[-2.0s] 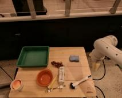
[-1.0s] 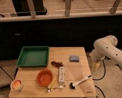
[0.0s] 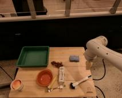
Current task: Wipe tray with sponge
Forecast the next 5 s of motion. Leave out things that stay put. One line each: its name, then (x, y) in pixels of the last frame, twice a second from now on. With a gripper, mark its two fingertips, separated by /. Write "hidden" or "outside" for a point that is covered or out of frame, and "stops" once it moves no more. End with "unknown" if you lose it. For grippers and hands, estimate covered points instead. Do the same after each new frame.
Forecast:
robot's right gripper: (87, 69)/(84, 56) (84, 68)/(80, 55) (82, 66)/(78, 54) (81, 65)/(78, 54) (80, 64)/(77, 53) (80, 64)/(76, 53) (79, 64)/(76, 54) (78, 64)/(75, 54) (78, 65)/(75, 55) (77, 64)/(75, 56) (77, 64)/(75, 57)

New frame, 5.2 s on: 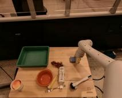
blue sponge: (74, 60) (75, 60) (76, 60) (76, 58) (74, 57) (71, 56) (68, 55) (64, 54) (60, 54) (56, 54) (51, 53)
robot's right gripper: (77, 64)/(75, 58) (77, 62)/(76, 60) (78, 60)/(77, 59) (77, 58)/(77, 57) (75, 56)/(75, 55) (73, 55)/(72, 54) (69, 54)/(69, 53) (63, 54)/(62, 53) (57, 54)/(57, 53) (55, 53)/(54, 52) (51, 53)/(50, 52)

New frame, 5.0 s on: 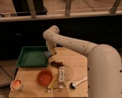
blue sponge: (51, 53) (48, 53) (45, 53) (43, 53) (41, 53) (40, 54) (38, 55) (38, 56) (37, 57) (37, 57) (36, 58)
robot's right gripper: (51, 53)/(50, 52) (47, 53)/(47, 52) (45, 52)/(44, 52) (43, 52)/(42, 51) (41, 53)/(40, 52) (39, 54)/(38, 53) (39, 55)/(38, 54) (38, 56)/(37, 55) (38, 56)/(37, 56) (37, 57)/(36, 56) (36, 57)/(35, 57)

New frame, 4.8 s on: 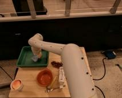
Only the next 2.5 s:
robot's right gripper: (36, 57)/(35, 56) (36, 57)/(35, 57) (36, 58)/(35, 57) (36, 58)/(35, 58) (36, 59)/(35, 58) (36, 60)/(35, 59)

